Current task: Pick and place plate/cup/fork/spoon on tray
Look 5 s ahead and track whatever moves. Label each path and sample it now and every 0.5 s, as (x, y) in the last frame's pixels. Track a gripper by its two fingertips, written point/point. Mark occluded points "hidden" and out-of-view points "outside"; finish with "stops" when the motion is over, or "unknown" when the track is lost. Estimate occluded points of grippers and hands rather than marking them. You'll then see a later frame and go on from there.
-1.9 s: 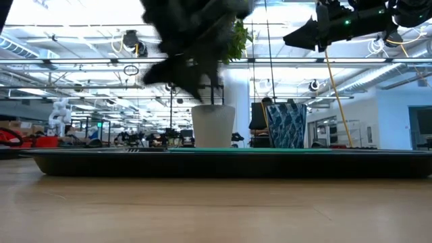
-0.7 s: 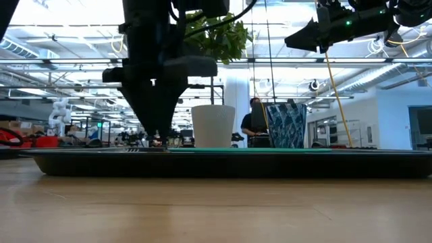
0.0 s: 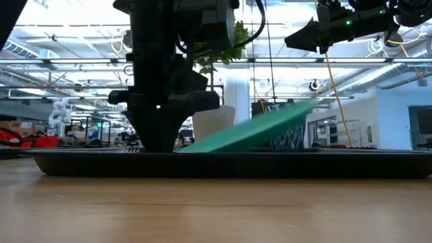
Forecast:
green plate: (244, 134) (269, 150) (270, 152) (270, 152) (272, 152) stops
black tray: (236, 163) (236, 163) (236, 163) (236, 163) (237, 163) (237, 163) (237, 163) (237, 163) (237, 163) (239, 163) (244, 163)
metal spoon: hidden hidden hidden hidden hidden (164, 149) (162, 144) (157, 147) (150, 148) (147, 148) (151, 145)
robot's left gripper: (156, 157)/(166, 160) (156, 151)/(165, 155) (159, 152)/(170, 155) (154, 158)/(167, 160) (163, 165)/(167, 166) (160, 151)/(162, 151) (154, 151)/(155, 151) (147, 152)/(149, 152) (133, 167)/(135, 167) (143, 162)/(144, 162) (153, 148)/(153, 148)

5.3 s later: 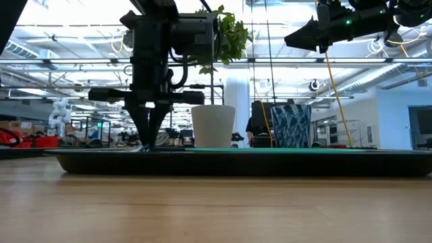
metal spoon: (153, 144) (156, 145) (159, 147) (160, 148) stops
robot's left gripper: (149, 148)/(151, 149) (151, 148)/(153, 148) (153, 148)/(156, 148) (149, 157)/(153, 157) (149, 157)/(155, 157) (148, 156)/(157, 157) (151, 147)/(160, 148) (192, 79)/(199, 78) (204, 27)/(210, 27) (249, 6)/outside outside
robot's right gripper: (286, 40)/(288, 44) (286, 40)/(288, 44) (286, 40)/(288, 45) (286, 41)/(288, 45) (286, 41)/(288, 45) (286, 41)/(288, 45) (286, 42)/(288, 46) (279, 55)/(281, 59) (278, 89)/(281, 87) (277, 74)/(281, 74) (291, 68)/(295, 71)

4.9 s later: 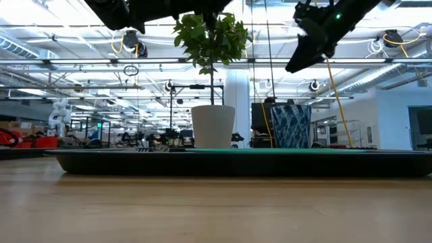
green plate: (276, 152) (276, 152) (276, 152) (275, 152) (273, 152) (270, 152) (265, 152) (263, 152) (263, 152) (265, 152) (267, 152)
robot's left gripper: outside (242, 1)/outside (237, 30)/(239, 27) (235, 39)/(237, 36) (235, 41)/(237, 38) stops
robot's right gripper: (286, 69)/(291, 70) (329, 96)/(333, 101) (348, 121)/(357, 125) (341, 129)/(352, 135) (344, 139)/(355, 146) (325, 136)/(335, 142) (334, 138)/(346, 146) (322, 144)/(334, 152) (313, 144)/(324, 150) (315, 146)/(318, 147) (314, 146)/(314, 146)

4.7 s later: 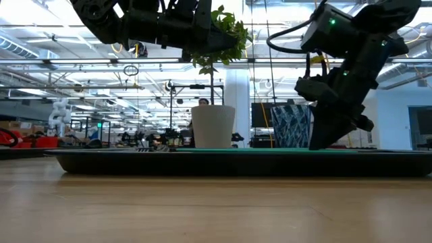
green plate: (266, 152) (267, 152) (262, 151) (257, 149) (254, 149) (253, 151) stops
robot's left gripper: (235, 43)/(237, 41) (235, 43)/(237, 41) (235, 43)/(237, 41) (235, 43)/(237, 41) (235, 43)/(237, 41) (235, 43)/(237, 41) (235, 43)/(237, 41) (235, 45)/(237, 42) (238, 33)/(240, 29) outside (141, 3)/outside
robot's right gripper: (315, 146)/(315, 146) (312, 145)/(312, 145) (302, 140)/(302, 140) (302, 139)/(302, 139) (303, 140)/(303, 140) (303, 140)/(306, 142) (297, 137)/(305, 141) (294, 116)/(305, 126) (319, 62)/(317, 79) outside/(341, 19) outside/(336, 16)

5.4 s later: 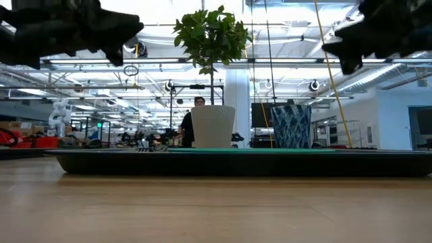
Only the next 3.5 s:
robot's left gripper: (143, 22)/(139, 16) (134, 46)/(130, 41) (118, 60)/(114, 55) (111, 61)/(108, 56) stops
robot's right gripper: (335, 27)/(324, 40) (344, 43)/(331, 57) (354, 50)/(341, 62) (348, 61)/(338, 71) stops

